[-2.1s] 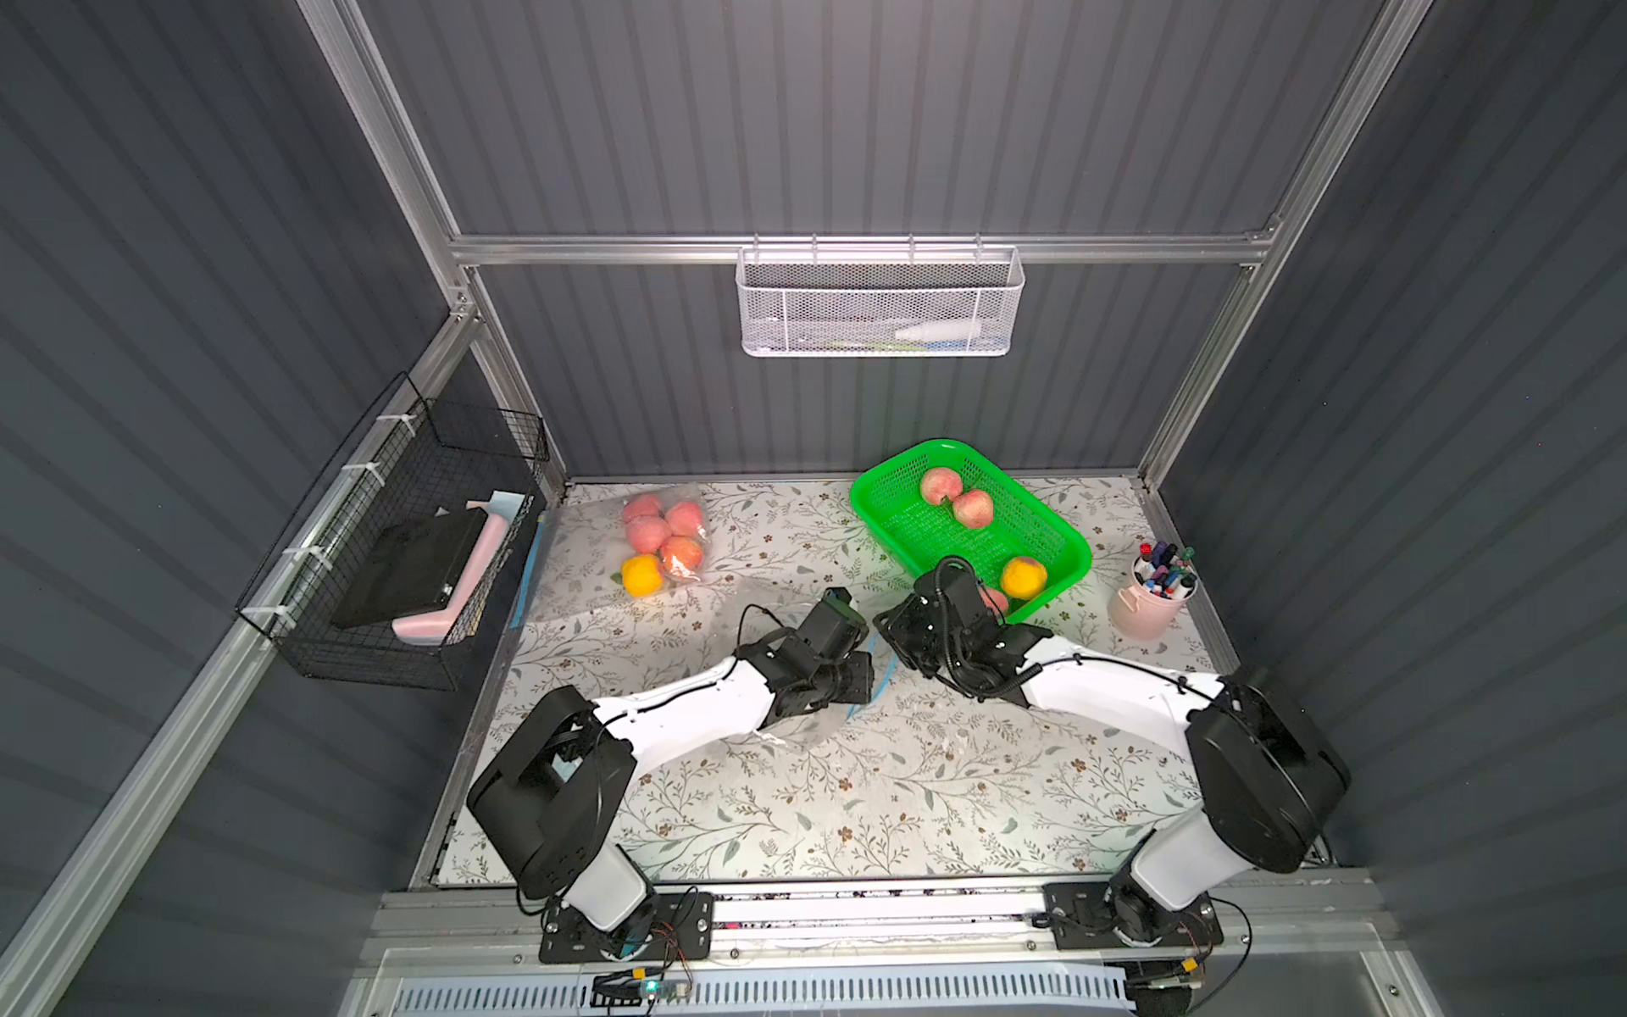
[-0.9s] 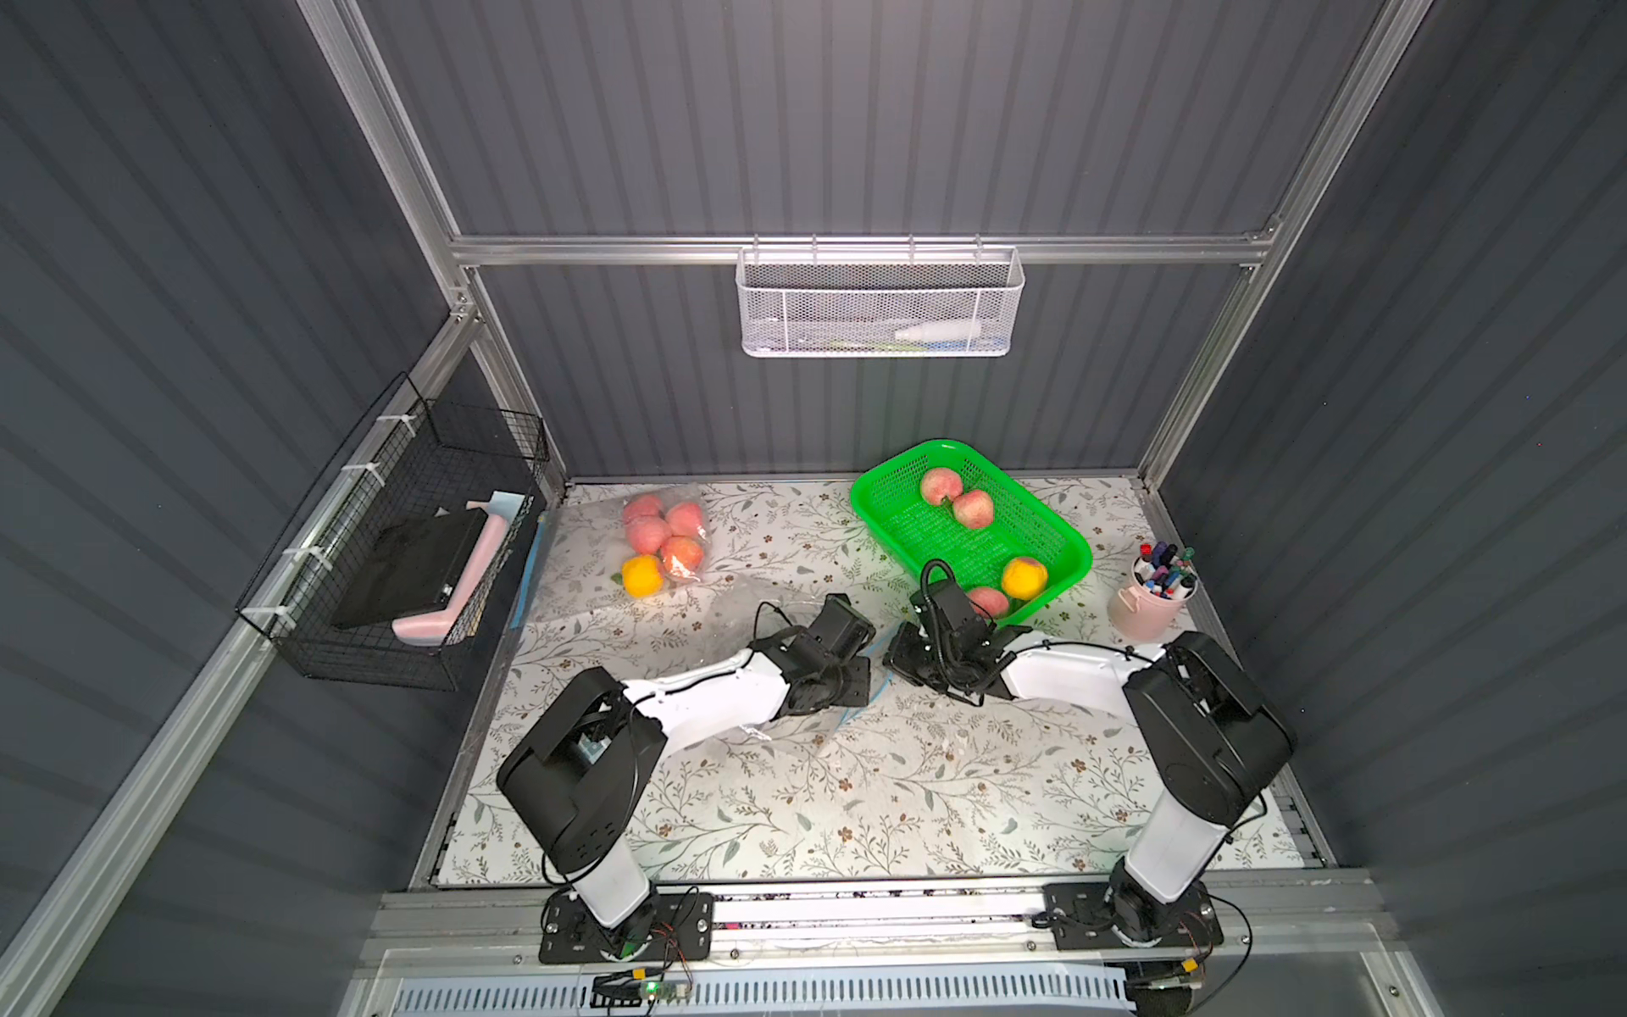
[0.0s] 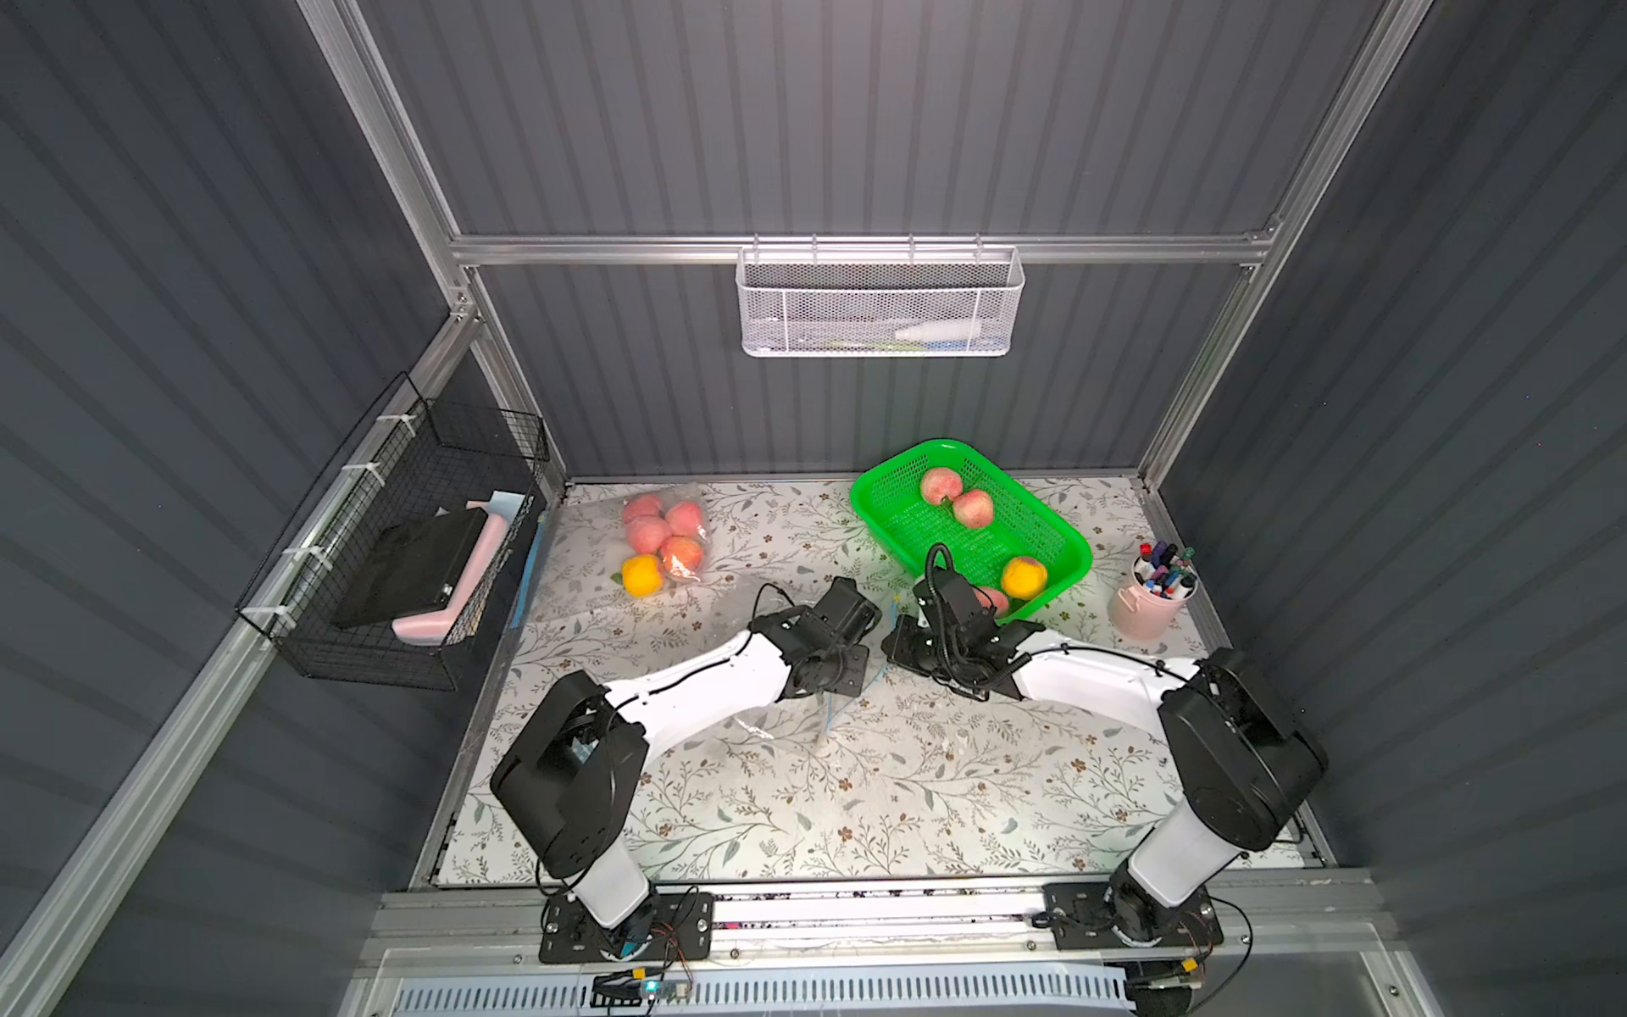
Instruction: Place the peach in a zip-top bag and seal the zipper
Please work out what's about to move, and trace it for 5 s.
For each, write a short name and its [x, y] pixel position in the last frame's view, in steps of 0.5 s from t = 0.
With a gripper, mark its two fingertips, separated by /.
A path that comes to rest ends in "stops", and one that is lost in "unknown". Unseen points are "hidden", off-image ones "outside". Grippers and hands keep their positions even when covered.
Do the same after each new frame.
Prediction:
clear zip-top bag with blue zipper: [798, 676] [813, 631] [808, 620] [803, 623] [811, 624] [813, 625] [811, 625] [811, 625] [811, 625] [810, 621] [808, 608]
pink peach: [974, 508] [974, 508] [974, 508] [974, 508] hidden hidden [979, 506] [965, 522] [914, 563] [886, 575] [882, 582]
robot's left gripper: [840, 667]/[841, 667] [823, 607]/[824, 607] [831, 606]/[832, 607] [841, 608]/[843, 608] [858, 615]/[859, 615] [859, 621]/[860, 621] [857, 621]/[858, 621] [853, 621]/[854, 621] [861, 617]/[862, 617] [860, 615]/[861, 615] [848, 581]/[850, 581]
robot's right gripper: [882, 644]/[890, 648] [886, 613]/[908, 620] [871, 570]/[921, 578] [947, 509]/[999, 528] [955, 496]/[1000, 514] [958, 502]/[995, 515] [963, 500]/[993, 510] [963, 508]/[987, 521] [915, 544]/[930, 556] [882, 570]/[901, 583] [875, 574]/[900, 583]

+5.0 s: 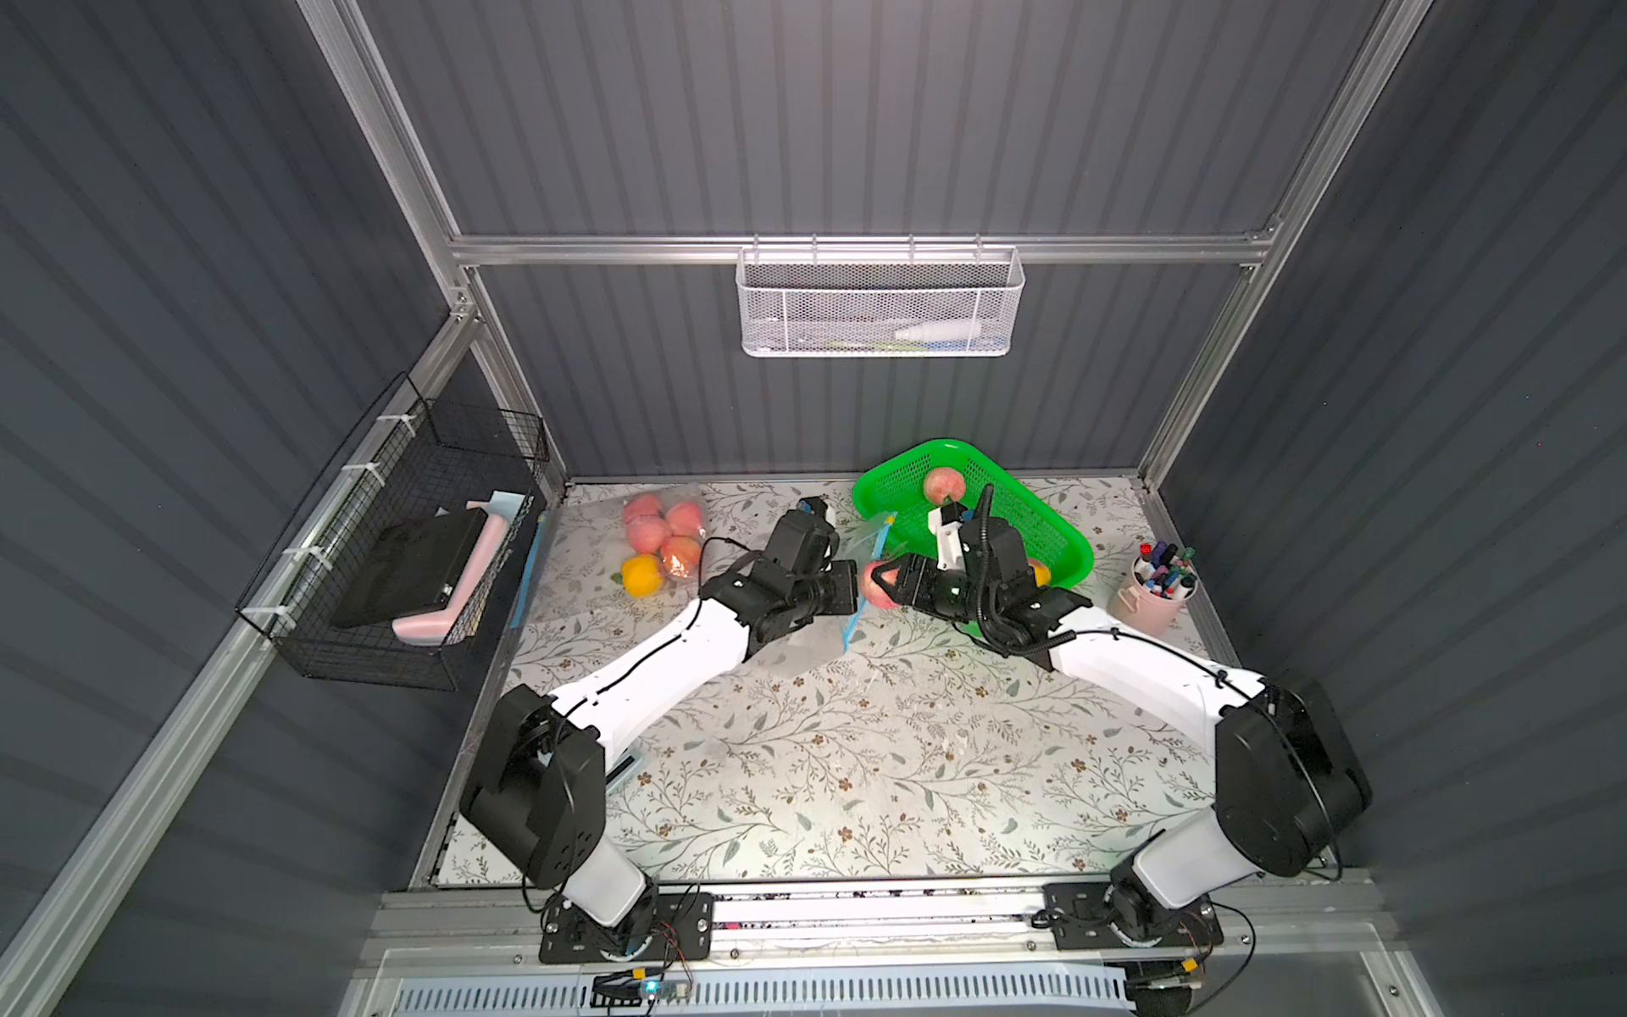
pink peach: [882, 582] [880, 577] [872, 567] [867, 562] [869, 572] [866, 588] [859, 592] [855, 595] [851, 596] stops
robot's right gripper: [875, 574]/[900, 583] [873, 566]/[898, 576] [868, 556]/[886, 569] [868, 550]/[879, 567] [867, 557]/[882, 574] [857, 578]/[880, 593] [846, 577]/[875, 595] [852, 574]/[871, 589] [840, 590]/[866, 602] [839, 568]/[873, 580] [839, 575]/[853, 581]

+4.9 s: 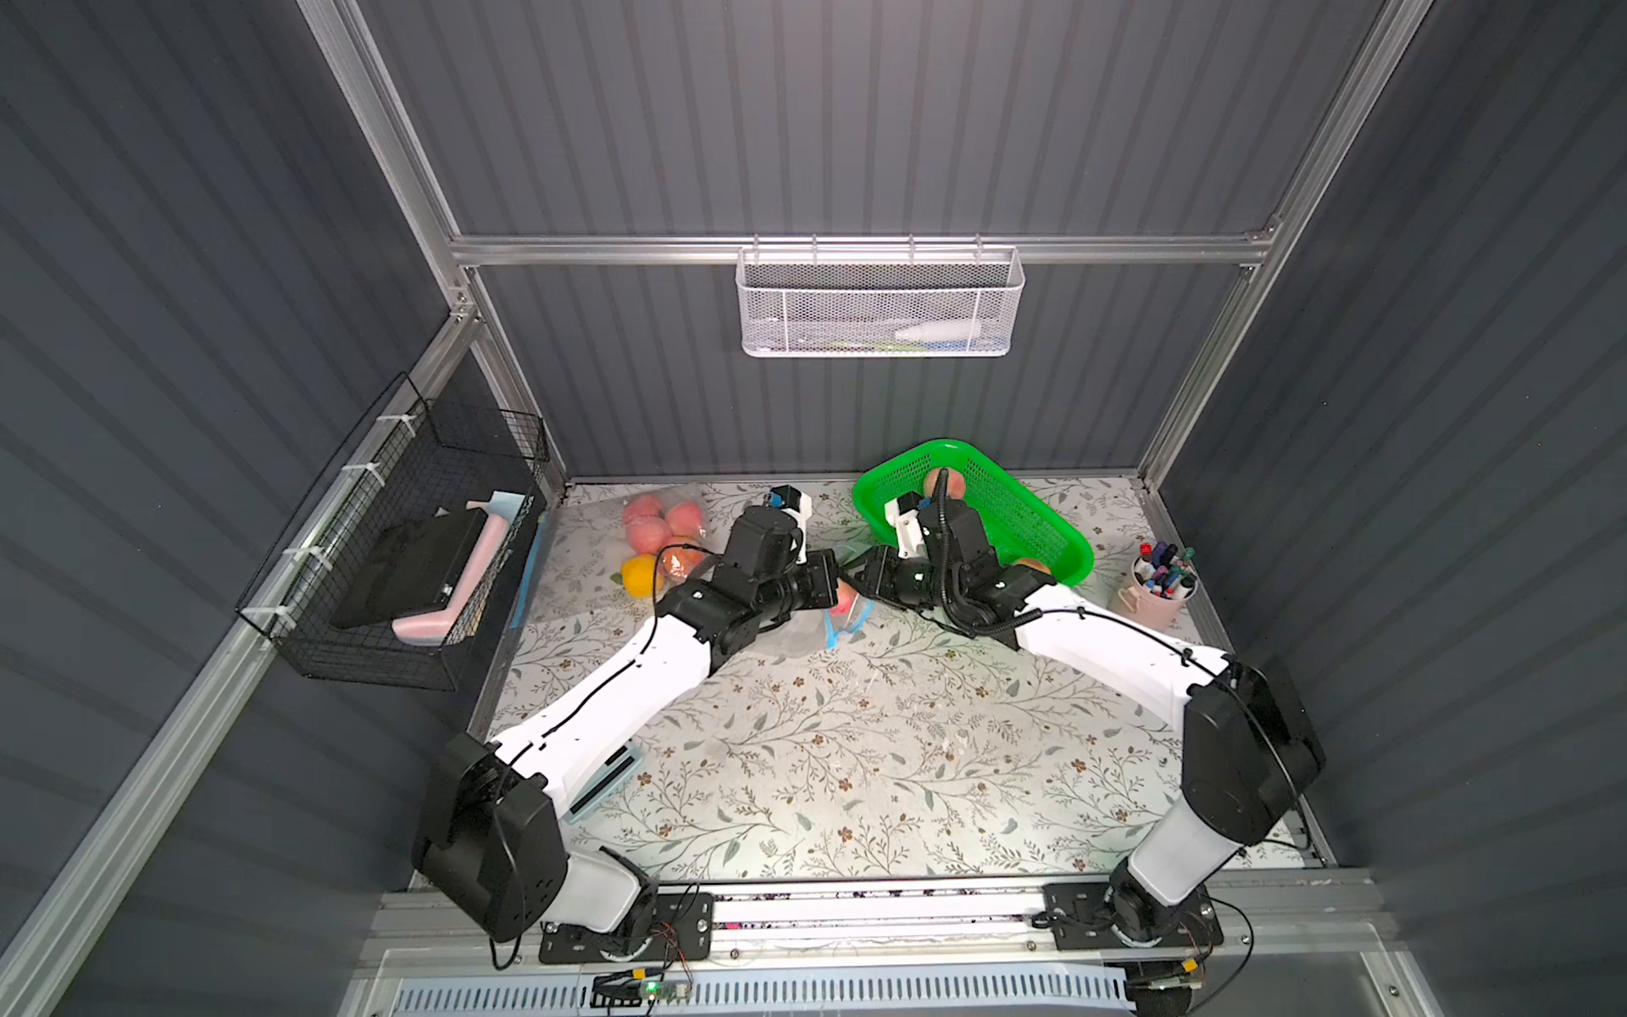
pink peach: [841, 597] [838, 592] [836, 590] [836, 590] [836, 590] [830, 598] [818, 613] [804, 628] stops
robot's left gripper: [838, 569]/[839, 569] [835, 570]/[837, 569] [835, 569]/[836, 569] [836, 570]/[837, 570] [836, 570]/[837, 570] [830, 571]/[832, 571] [802, 570]/[803, 570] [823, 589]/[825, 589] [832, 587]/[834, 587] stops
robot's right gripper: [840, 571]/[854, 577] [869, 563]/[895, 573] [869, 601]/[890, 613] [861, 614]/[868, 619] [850, 607]/[857, 612] [863, 617]/[864, 617] [892, 618]/[893, 618] [885, 578]/[915, 585] [934, 480]/[984, 497] [932, 494]/[978, 504] [924, 483]/[965, 492]

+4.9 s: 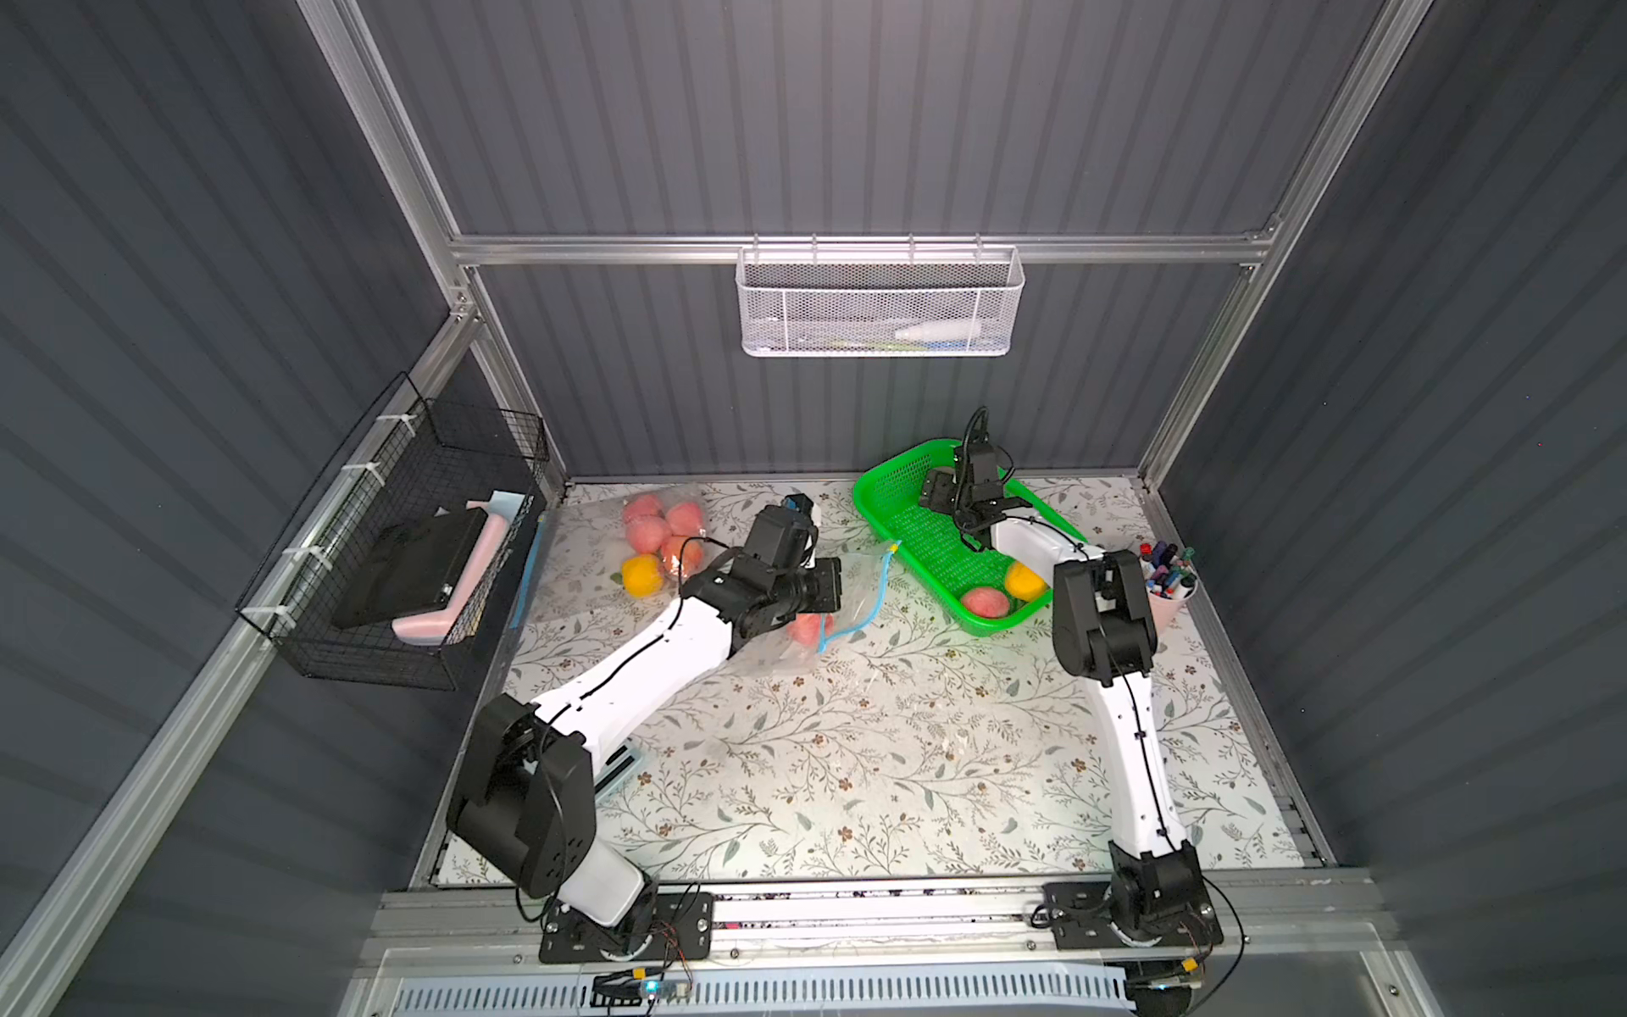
clear zip-top bag with blue zipper: [808, 608] [807, 608] [803, 605] [799, 603] [794, 606] [788, 613] [788, 613] [773, 603] [778, 559] [755, 572] [786, 614]
pink peach: [808, 625] [808, 624] [805, 618] [803, 612] [799, 617] [791, 628] [778, 653] [750, 648] [773, 628] [730, 641] [753, 652]
pink peach: [941, 486] [942, 489] [949, 488] [915, 516] [874, 541] [847, 549] [824, 577] [760, 628] [786, 605] [740, 623] [757, 638]
robot's left gripper: [834, 580]/[835, 580] [833, 579]/[834, 579] [826, 575]/[827, 575] [826, 567]/[827, 567] [824, 557]/[825, 557] [819, 563]/[820, 563] [815, 565]/[817, 565] [788, 560]/[790, 560] [753, 520]/[755, 520] [747, 531]/[748, 531] [816, 576]/[817, 576]
robot's right gripper: [925, 483]/[968, 492] [929, 485]/[960, 492] [947, 483]/[979, 490] [911, 523]/[939, 517] [860, 571]/[885, 558] [840, 558]/[869, 550] [834, 555]/[874, 551] [879, 528]/[931, 526] [962, 523]/[1023, 535] [964, 558]/[1021, 569] [970, 589]/[1017, 587]

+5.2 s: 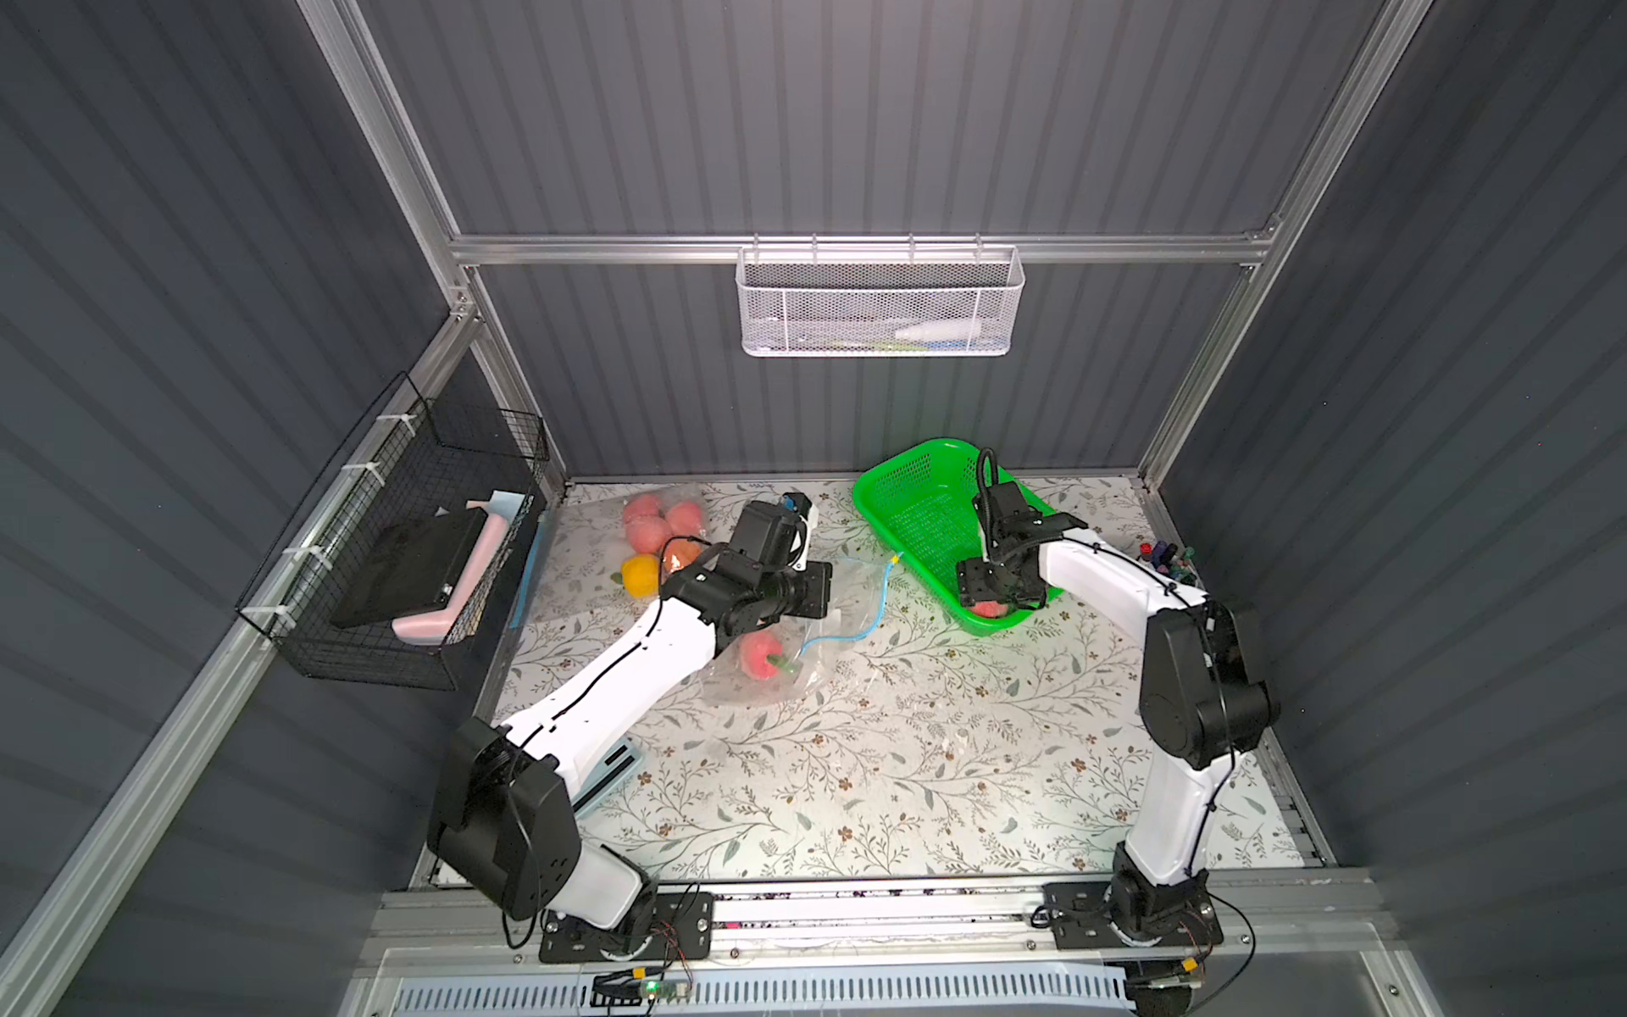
pink peach: [986, 603] [989, 600] [991, 592] [983, 566] [964, 542] [922, 542] [883, 560] [859, 575] [847, 585] [838, 578] [827, 572]
robot's right gripper: [966, 595]/[1013, 591] [968, 596]/[1003, 593] [978, 575]/[1013, 577] [981, 547]/[1014, 554] [965, 523]/[995, 532] [919, 537]/[939, 538] [889, 552]/[906, 546] [861, 566]/[880, 560] [844, 567]/[870, 564] stops

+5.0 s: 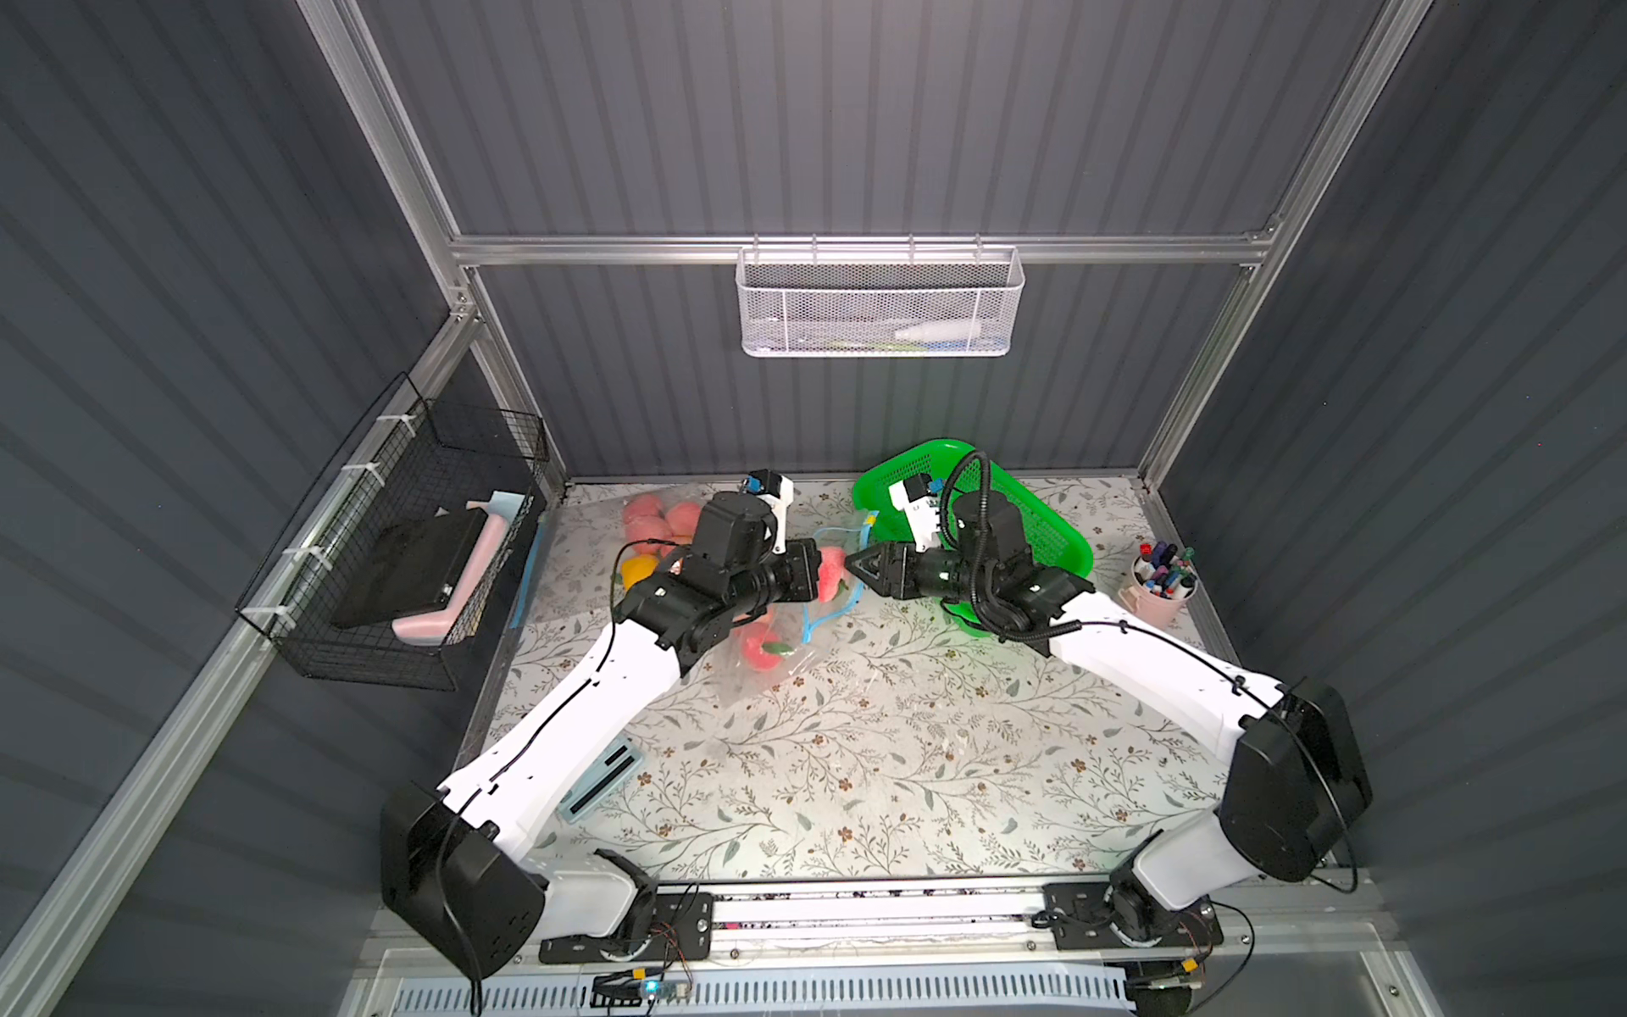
clear zip-top bag with blue zipper: [786, 610] [786, 610] [774, 599] [762, 604] [742, 612] [766, 631] stops
pink peach: [763, 648] [763, 648] [746, 653] [752, 663] [722, 672] [735, 676] stops
pink peach: [758, 631] [758, 631] [749, 635] [760, 645] [731, 654] [740, 659] stops
pink peach: [826, 572] [811, 590] [771, 623] [778, 627] [750, 644] [761, 648] [768, 651] [771, 649] stops
yellow peach: hidden [1022, 582] hidden hidden [1022, 582] [1020, 579] [1014, 562] [975, 547] [898, 569] [873, 593] [847, 577]
robot's left gripper: [820, 558]/[822, 558] [822, 558]/[823, 558] [789, 553]/[790, 553] [732, 557]/[734, 557] [751, 558]/[753, 558] [808, 599]/[810, 599] [811, 596]/[812, 596] [821, 594]/[822, 594] [832, 590]/[834, 590] stops
robot's right gripper: [845, 563]/[861, 562] [828, 576]/[849, 574] [898, 534]/[953, 531] [957, 552]/[1018, 555] [983, 562]/[1039, 563] [1001, 575]/[1043, 569] [998, 550]/[1038, 549] [971, 531]/[1005, 530] [892, 573]/[915, 554] [866, 603]/[889, 586] [830, 563]/[852, 568]

